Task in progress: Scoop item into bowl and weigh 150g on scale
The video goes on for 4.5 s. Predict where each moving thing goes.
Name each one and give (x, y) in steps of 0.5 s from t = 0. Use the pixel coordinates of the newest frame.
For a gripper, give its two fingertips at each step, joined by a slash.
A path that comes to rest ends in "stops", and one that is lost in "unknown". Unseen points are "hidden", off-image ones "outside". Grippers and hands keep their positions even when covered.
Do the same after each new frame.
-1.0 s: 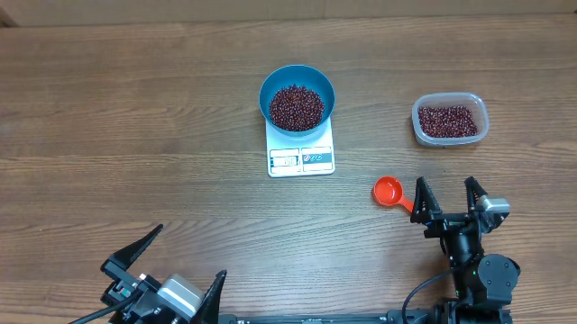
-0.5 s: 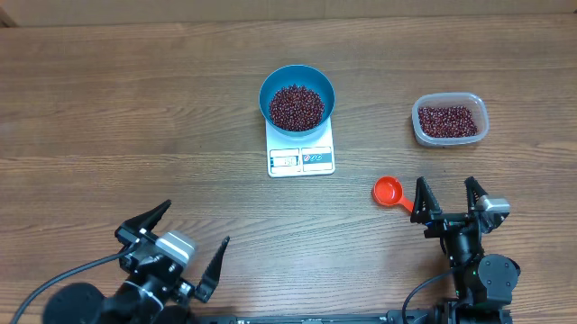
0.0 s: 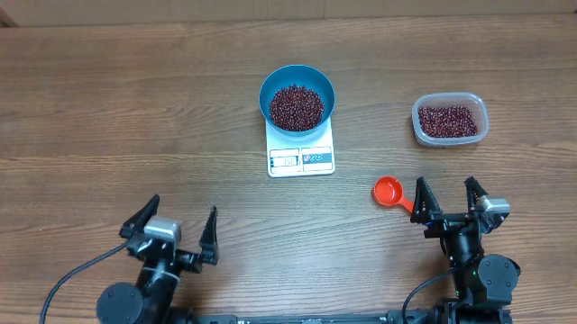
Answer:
robot's left gripper: (160, 198)/(214, 210) (176, 190)/(223, 200) (166, 181)/(216, 188) (168, 187)/(216, 193) (160, 188)/(209, 191) stops

